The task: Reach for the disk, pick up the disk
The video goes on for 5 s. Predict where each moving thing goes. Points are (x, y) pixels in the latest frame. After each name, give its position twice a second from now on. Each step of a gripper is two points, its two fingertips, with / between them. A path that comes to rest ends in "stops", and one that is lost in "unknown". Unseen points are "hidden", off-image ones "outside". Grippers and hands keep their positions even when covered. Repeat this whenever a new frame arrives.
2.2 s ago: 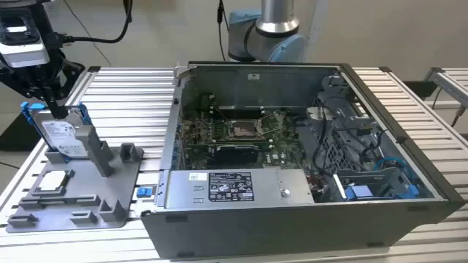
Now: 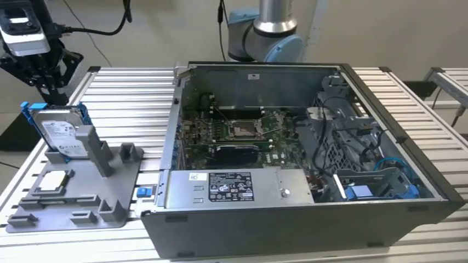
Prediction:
gripper: (64, 105)/(64, 105) (57, 101)/(57, 101) (48, 97)/(48, 97) (39, 96)/(39, 96) (37, 98)/(37, 98) stops

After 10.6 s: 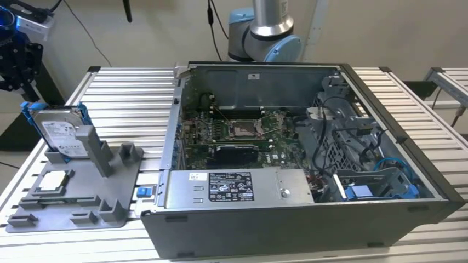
gripper: (34, 101)/(34, 101) (34, 101)/(34, 101) (34, 101)/(34, 101) (33, 101)/(33, 101) (48, 84)/(11, 110) (48, 84)/(11, 110) (48, 84)/(11, 110) (49, 83)/(13, 110) (48, 84)/(16, 111) stops

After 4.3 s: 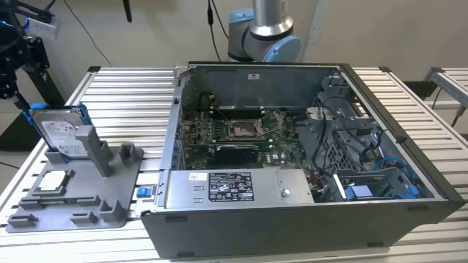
gripper: (49, 85)/(17, 112) (49, 86)/(18, 113) (49, 86)/(18, 113) (50, 87)/(19, 114) (51, 89)/(20, 116) (53, 91)/(23, 118) (55, 95)/(26, 122) (56, 98)/(30, 125) (57, 101)/(33, 128) (58, 104)/(36, 132) (59, 107)/(39, 134)

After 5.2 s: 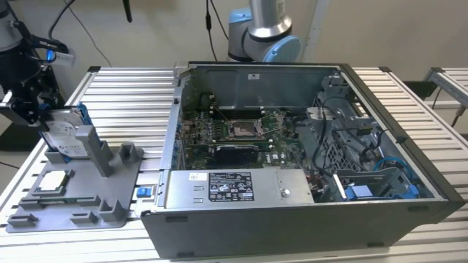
gripper: (59, 107)/(39, 135) (59, 109)/(41, 137) (60, 110)/(42, 138) (54, 127)/(54, 127) stops

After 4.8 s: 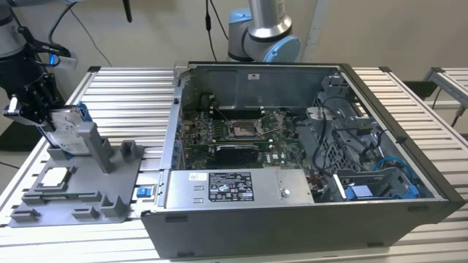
hard disk in blue caddy: (65, 129) (65, 129) (65, 129) (65, 129) (65, 129) (64, 127) (62, 125) (60, 122) (59, 120) stops
gripper: (54, 128)/(54, 128) (54, 128)/(54, 128) (54, 128)/(54, 128) (54, 128)/(54, 128) (54, 128)/(54, 128) (52, 125)/(52, 125) (49, 121)/(49, 121) (46, 117)/(46, 117) (46, 117)/(46, 117) (45, 115)/(45, 115) (43, 112)/(43, 112)

